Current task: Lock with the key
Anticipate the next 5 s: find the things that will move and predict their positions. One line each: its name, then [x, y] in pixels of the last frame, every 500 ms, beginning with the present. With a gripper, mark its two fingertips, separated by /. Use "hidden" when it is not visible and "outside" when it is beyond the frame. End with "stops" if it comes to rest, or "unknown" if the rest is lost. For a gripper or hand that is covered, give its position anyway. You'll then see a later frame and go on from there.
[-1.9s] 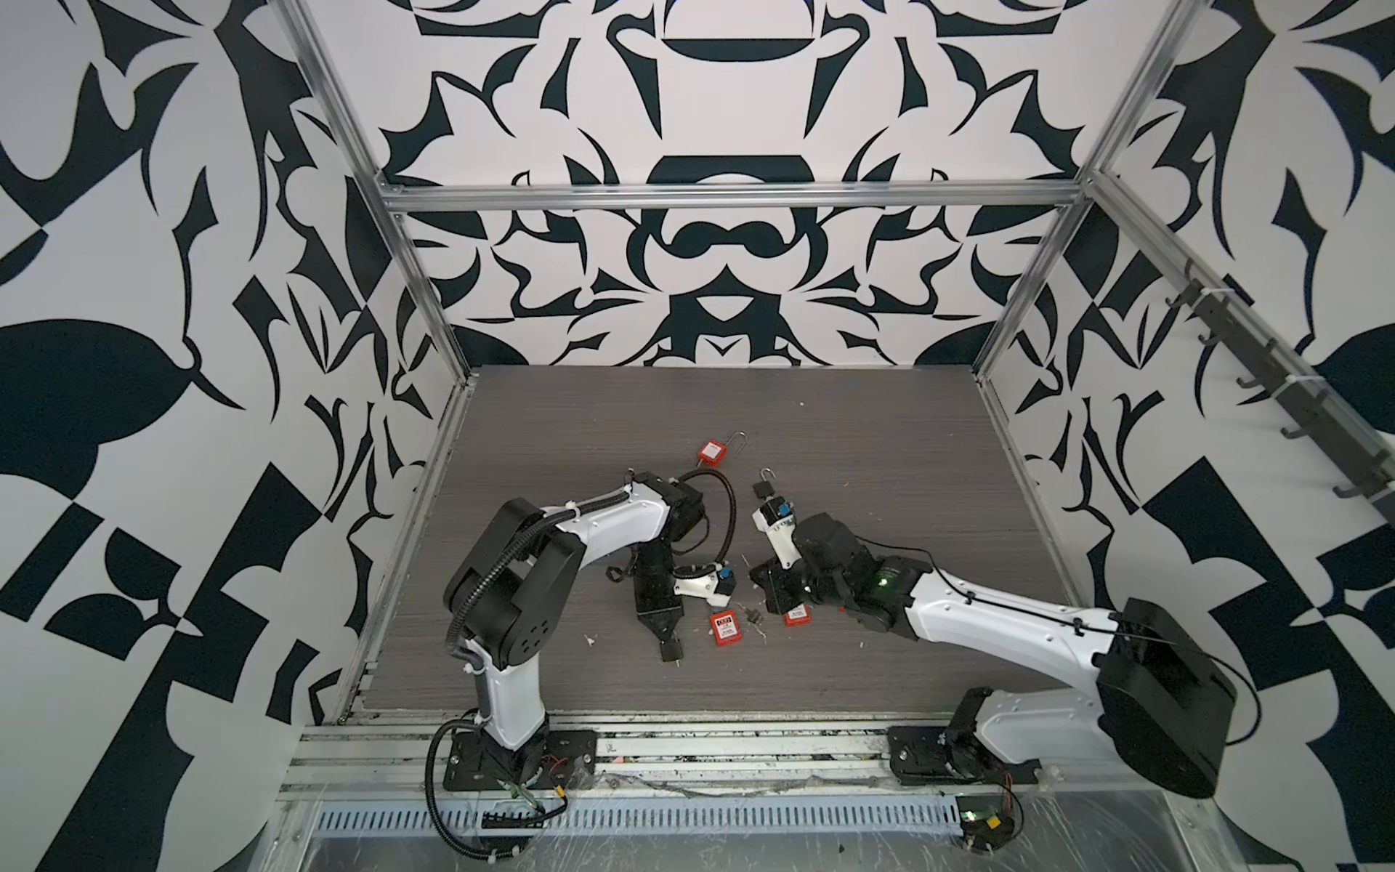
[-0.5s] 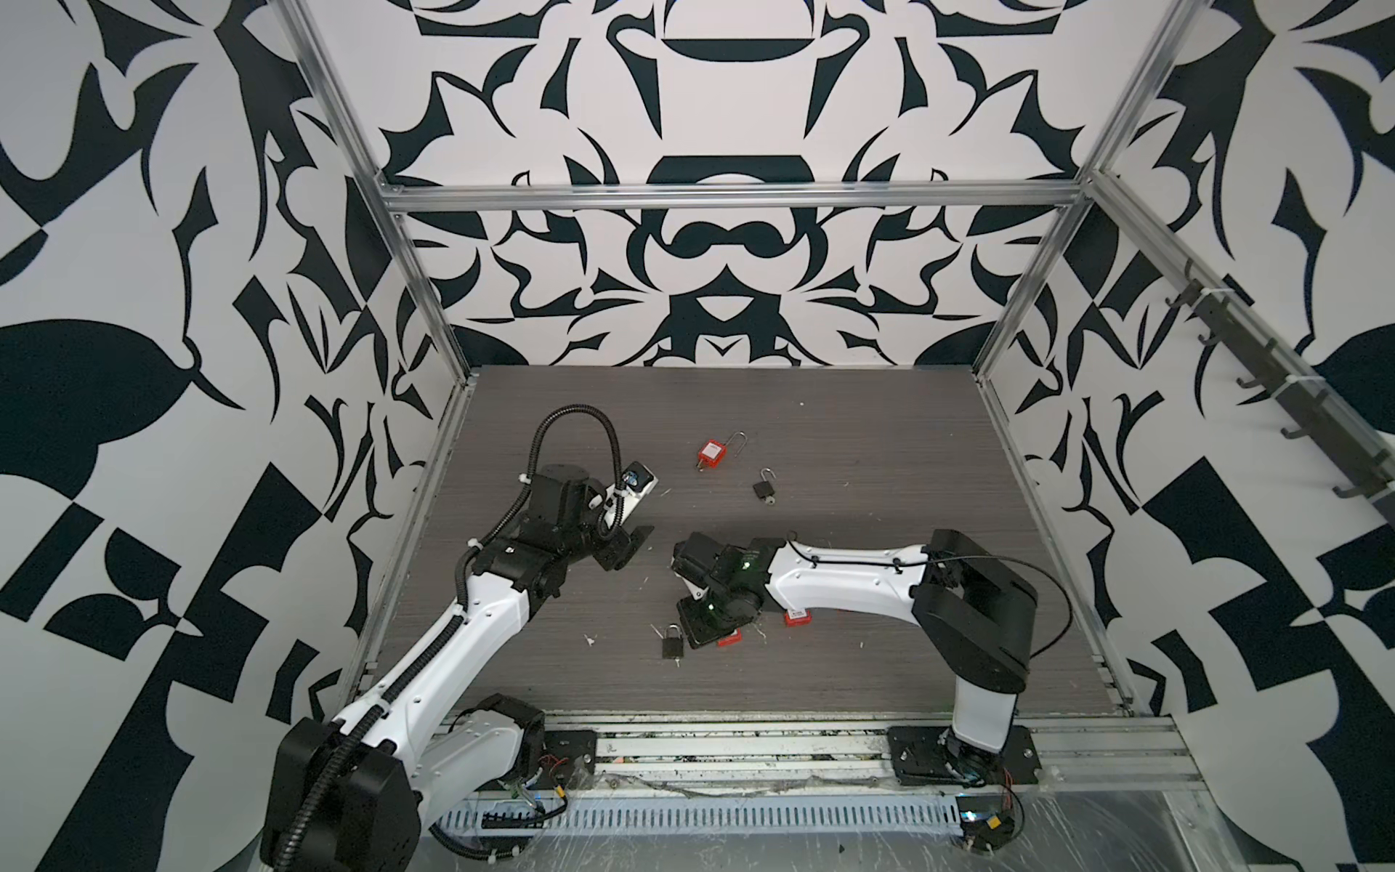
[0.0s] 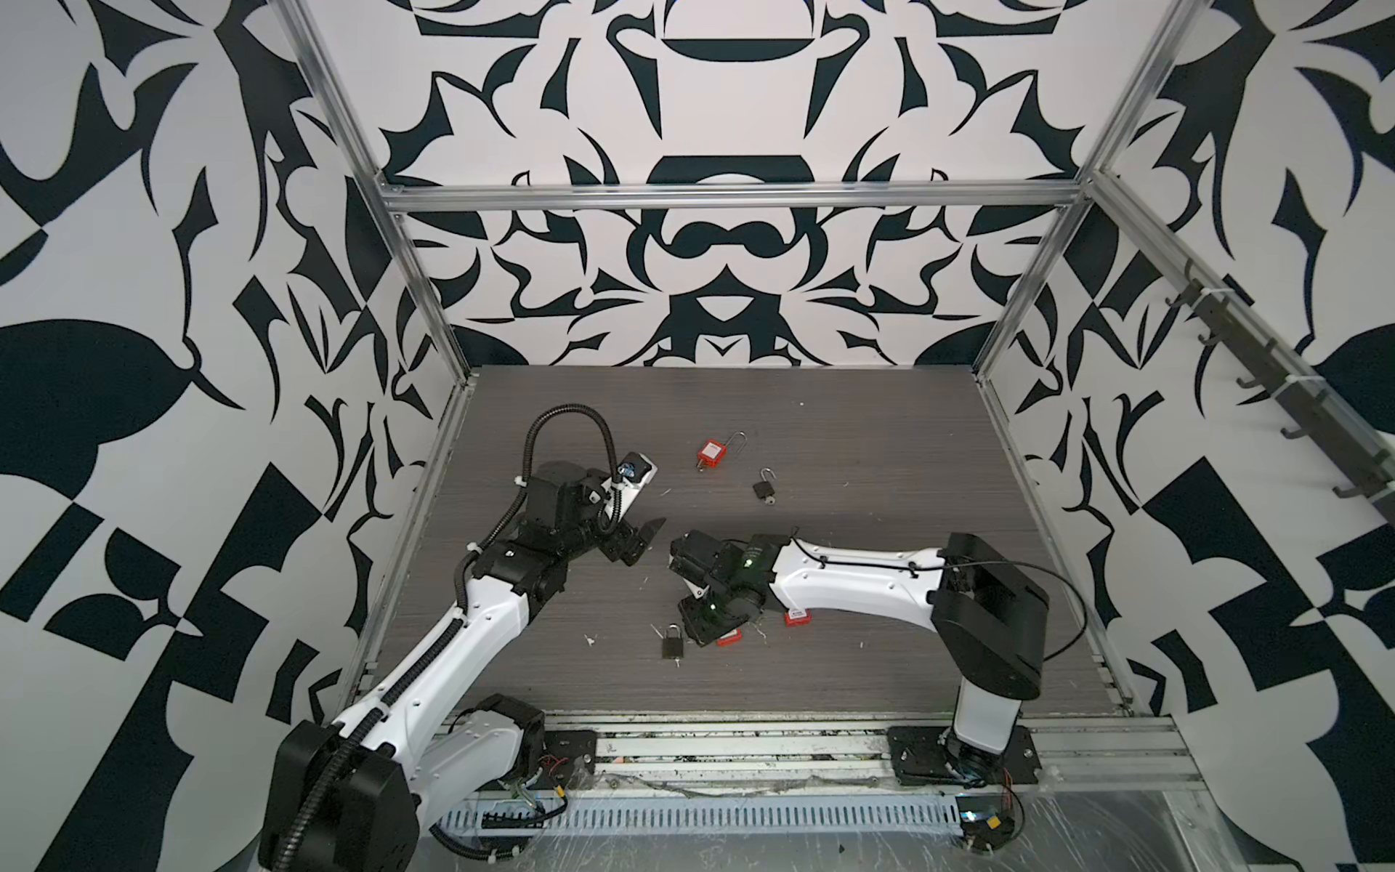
small black padlock: [763, 488] hidden [763, 488] [763, 488] hidden hidden hidden hidden hidden [748, 519] [738, 542]
robot's left gripper: [623, 481]/[661, 519] [629, 467]/[674, 495] [624, 448]/[672, 472] [621, 448]/[670, 473] [623, 443]/[672, 465] [615, 445]/[665, 468] [614, 462]/[664, 485] [623, 469]/[671, 491] [644, 471]/[676, 498] [695, 508]/[705, 539] [721, 523]/[725, 550]
robot's right gripper: [689, 631]/[707, 620] [722, 532]/[764, 504] [754, 472]/[791, 462] [743, 478]/[773, 473] [753, 495]/[776, 490] [754, 497]/[774, 492] [756, 493]/[777, 490] [758, 490]/[773, 488] [755, 516]/[764, 505] [753, 536]/[754, 520] [743, 558]/[743, 541]

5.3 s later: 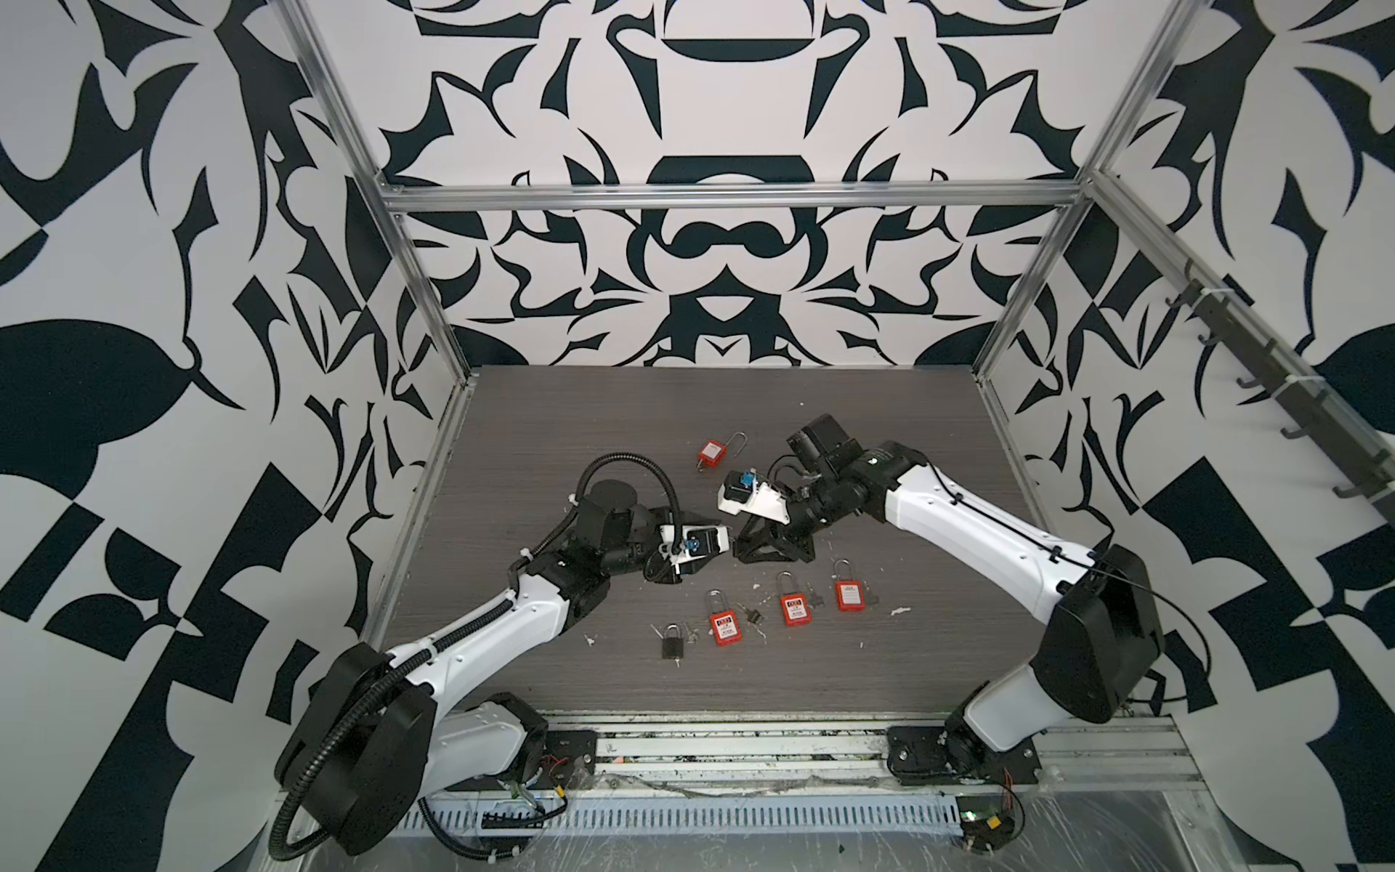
robot's left gripper: [719, 522]/[723, 548] [724, 531]/[725, 542] [722, 548]/[723, 550] [721, 552]/[721, 554] [725, 549]/[725, 550] [721, 539]/[726, 556] [721, 545]/[723, 554] stops

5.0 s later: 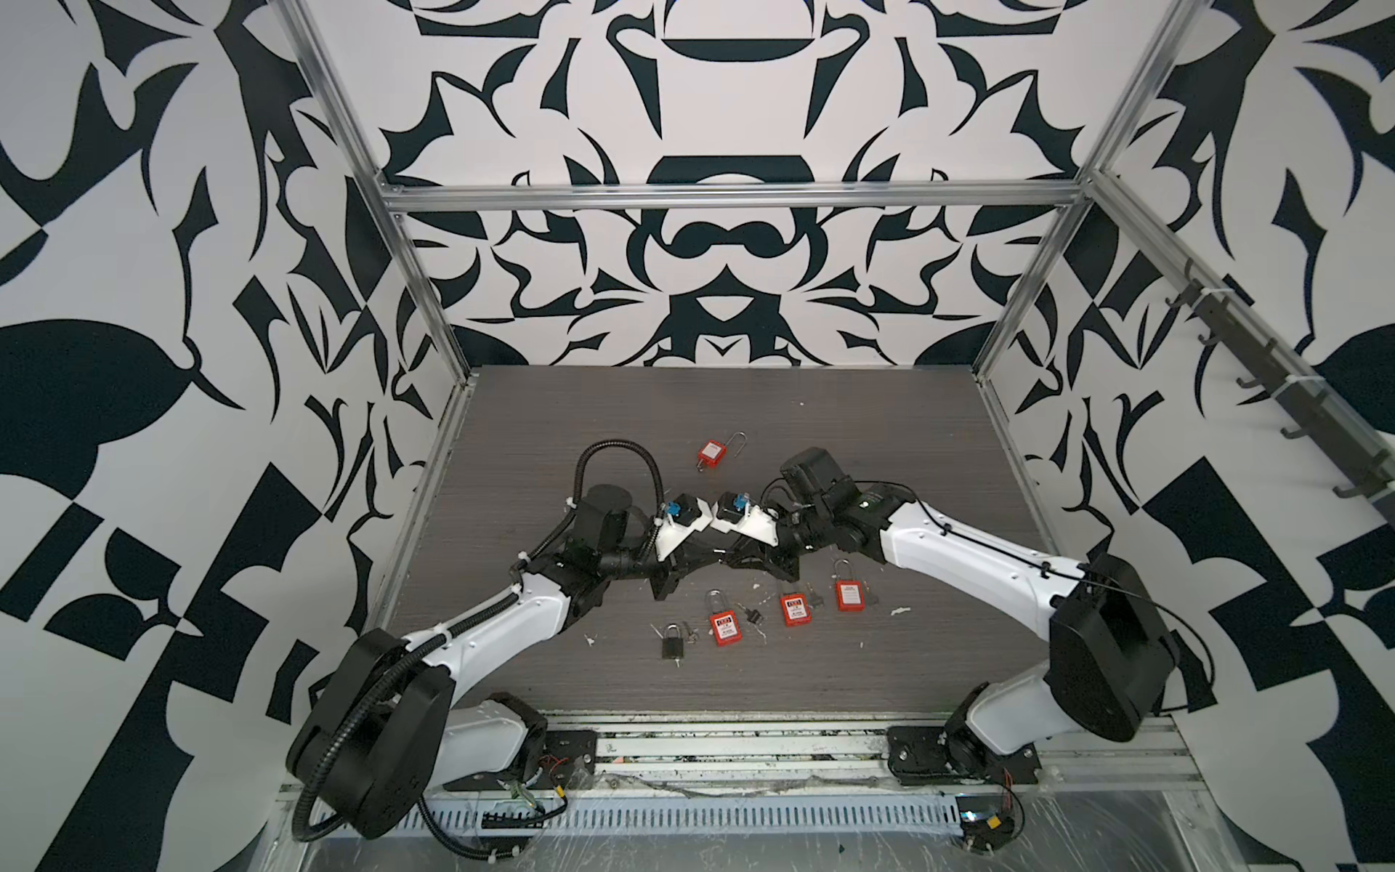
small black padlock: [726, 556] [726, 557] [726, 559] [726, 561] [726, 565] [721, 556] [711, 541] [671, 569] [667, 582] stops
robot's left gripper: [721, 555]/[722, 557] [718, 558]/[719, 559] [718, 547]/[718, 549] [715, 559]/[715, 561] [715, 562]/[715, 564] [712, 552]/[712, 554] [701, 536]/[701, 538] [667, 563]/[667, 565] [664, 577]/[664, 579] [665, 586]/[665, 587] [666, 570]/[668, 579]
robot's right gripper: [726, 563]/[727, 556] [720, 565]/[720, 558] [740, 560]/[742, 534] [751, 572]/[752, 557] [746, 572]/[747, 565] [750, 566]/[750, 565] [775, 576]/[775, 576] [781, 567]/[781, 567] [766, 572]/[766, 572] [767, 565]/[768, 565] [770, 552]/[770, 552]

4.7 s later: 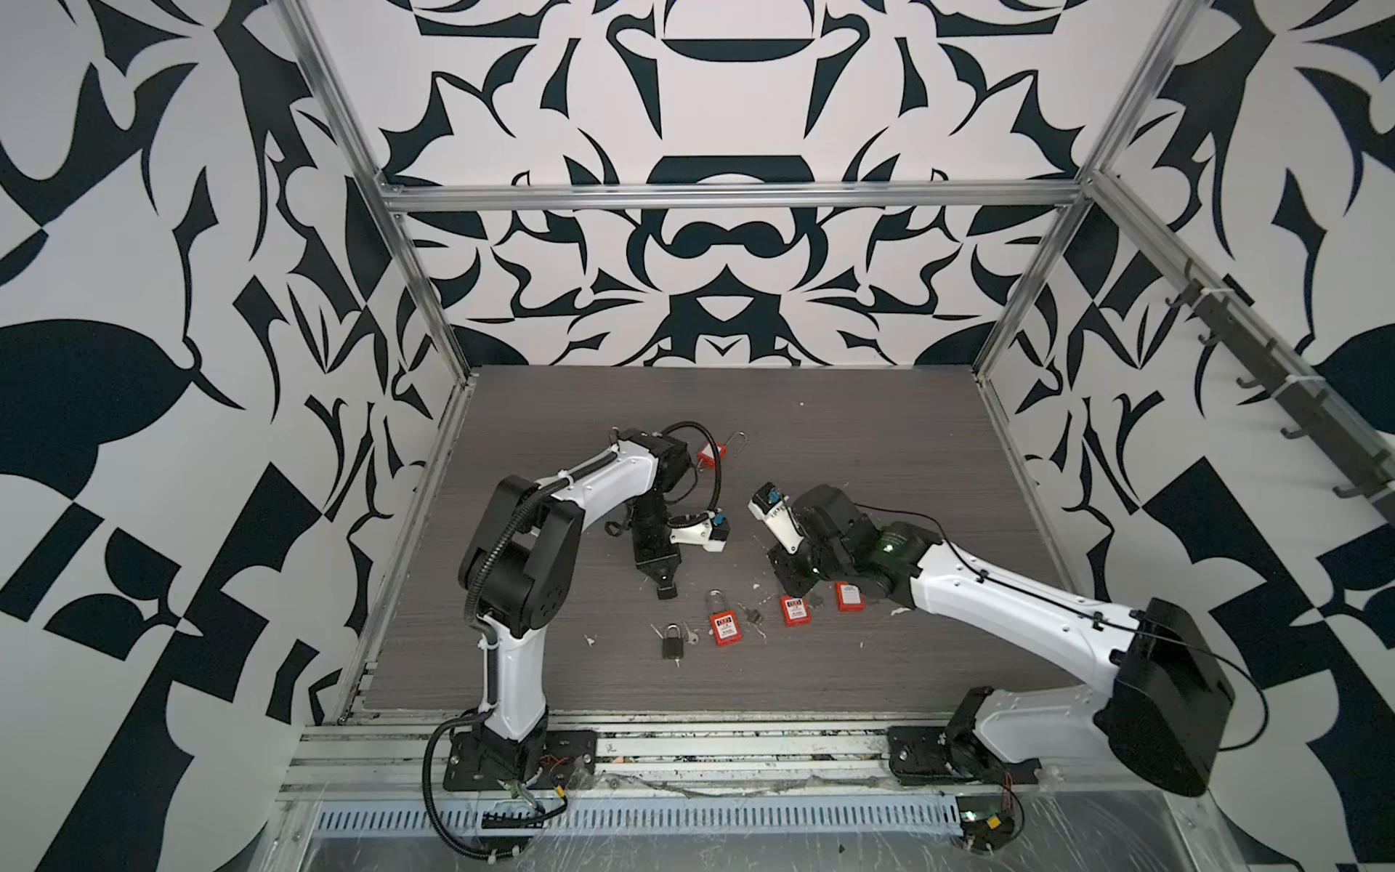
robot's left gripper: [665, 581]/[666, 586] [666, 552]/[668, 563] [637, 489]/[647, 501] [620, 491]/[643, 504] [623, 489]/[647, 502] [637, 479]/[660, 491] [643, 470]/[664, 477] [646, 458]/[667, 463] [640, 468]/[662, 475] stops
robot's right gripper: [771, 555]/[771, 555] [763, 560]/[764, 560] [707, 572]/[708, 572] [691, 589]/[691, 589] [680, 586]/[691, 583] [698, 533]/[719, 522] [758, 489]/[788, 474] [724, 439]/[751, 428] [704, 434]/[731, 432] [696, 450]/[718, 446] [707, 484]/[731, 472]

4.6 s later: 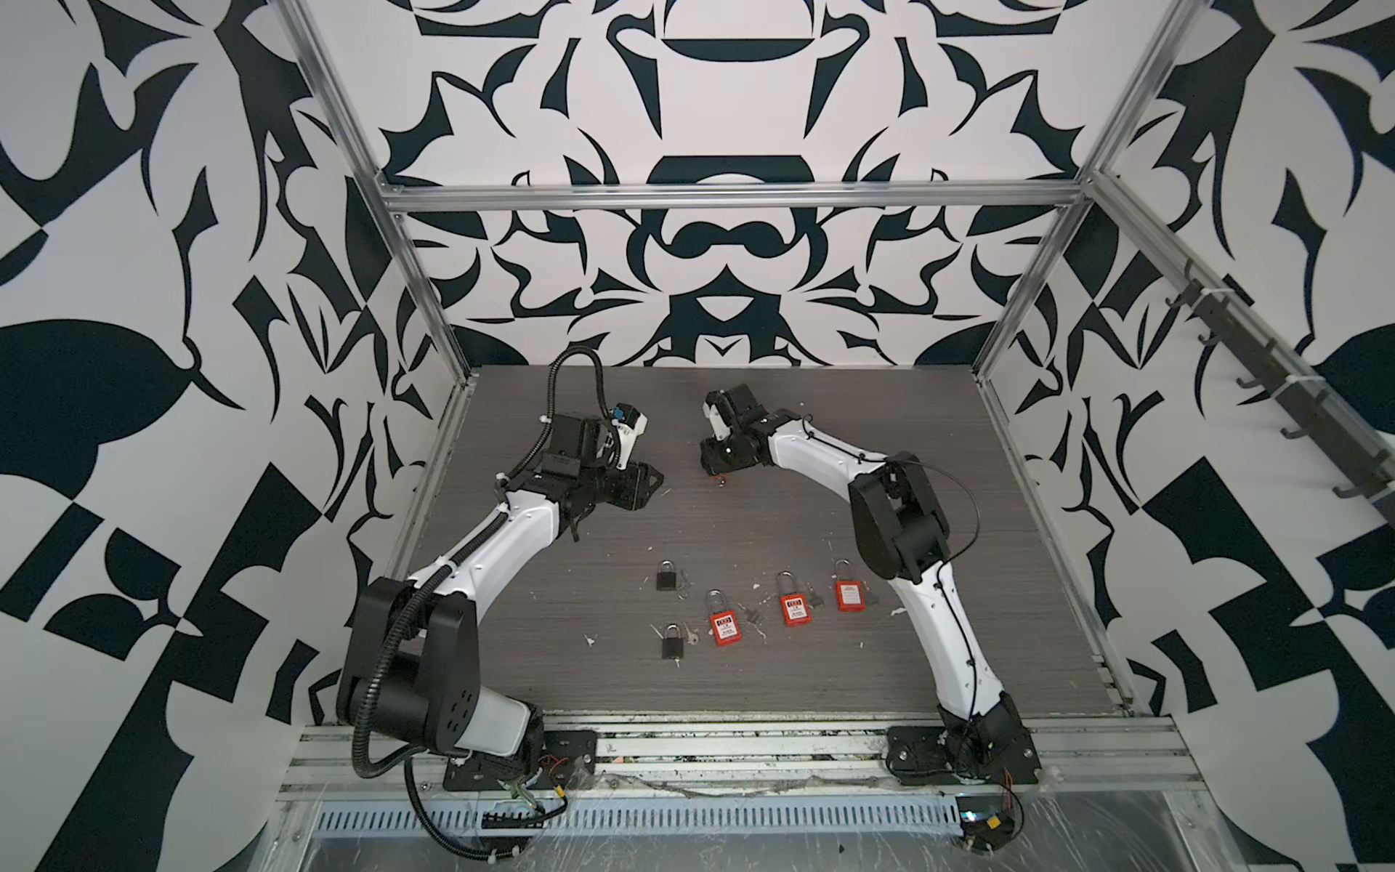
red padlock: [721, 469] hidden hidden hidden hidden hidden hidden [730, 519] [734, 527] [739, 538] [739, 543]
robot's left gripper: [639, 472]/[661, 478] [642, 477]/[663, 484] [648, 479]/[670, 487] [650, 483]/[672, 491] [654, 484]/[675, 492] [654, 482]/[676, 491] [653, 484]/[675, 493] [663, 480]/[681, 501] [686, 512]/[690, 529] [693, 518]/[697, 540] [701, 529]/[702, 540]
robot's right gripper: [700, 462]/[721, 457] [706, 476]/[732, 464] [700, 479]/[725, 472] [700, 480]/[718, 473] [715, 512]/[730, 501] [721, 530]/[743, 513] [725, 528]/[740, 517] [727, 528]/[737, 511] [742, 545]/[746, 522] [748, 560]/[749, 535] [747, 564]/[748, 540]

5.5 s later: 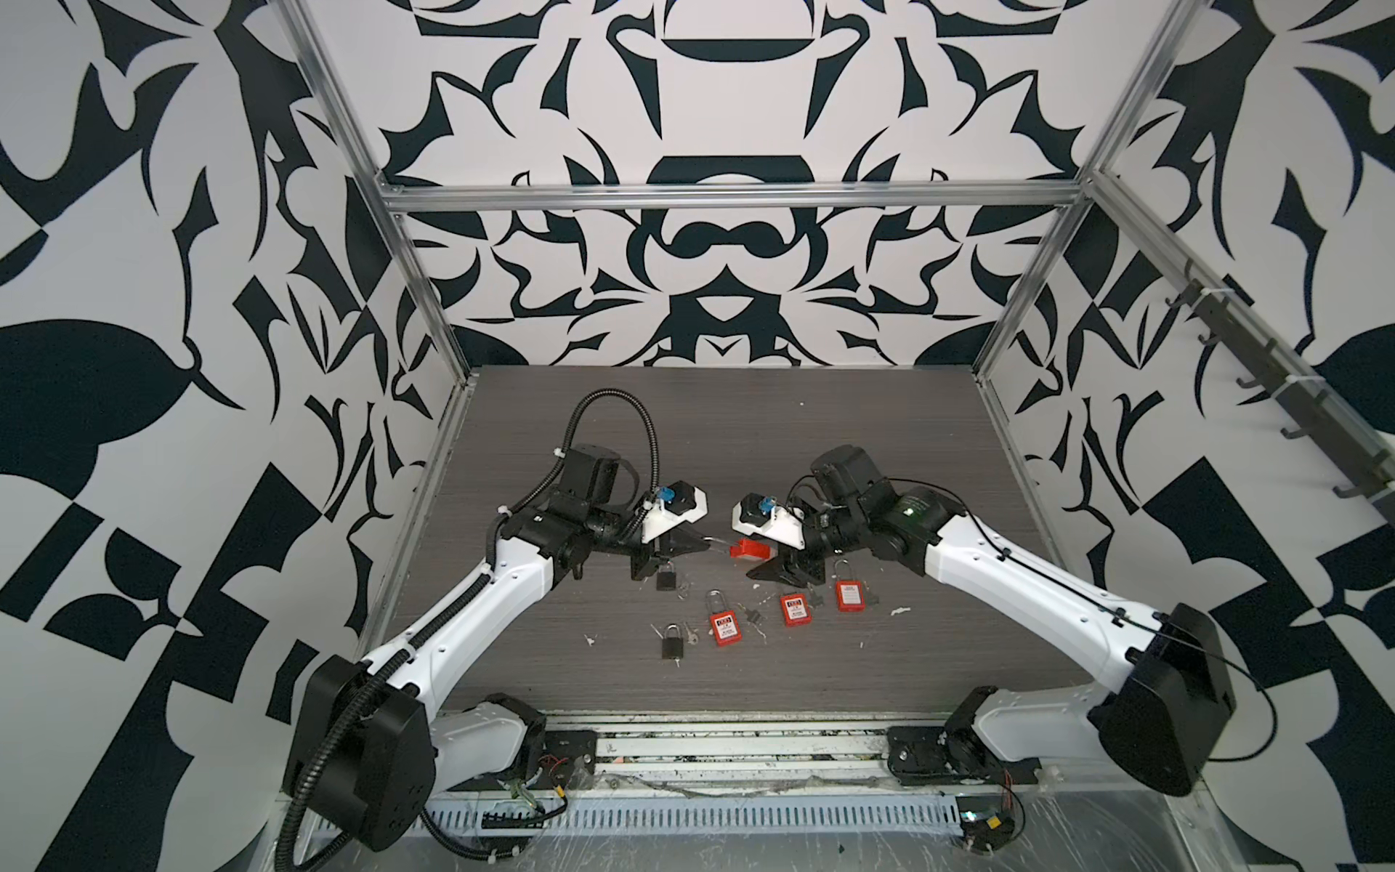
red padlock: [743, 547] [751, 555] [759, 563] [767, 571] [761, 571] [757, 570] [758, 565] stops
robot's left gripper: [707, 543]/[707, 544] [720, 550]/[720, 551] [730, 559]/[730, 560] [741, 564]/[742, 565] [738, 569]/[738, 571] [741, 572]/[741, 574] [742, 562]/[742, 564] [736, 563]/[736, 564] [738, 557]/[738, 558] stops
robot's right gripper: [748, 575]/[749, 539] [759, 580]/[760, 547] [764, 580]/[763, 568] [772, 588]/[771, 576] [770, 592]/[769, 581] [760, 585]/[759, 572] [746, 582]/[745, 548] [775, 553]/[778, 522] [804, 584]/[803, 558] [793, 569]/[794, 549] [797, 571]/[798, 546]

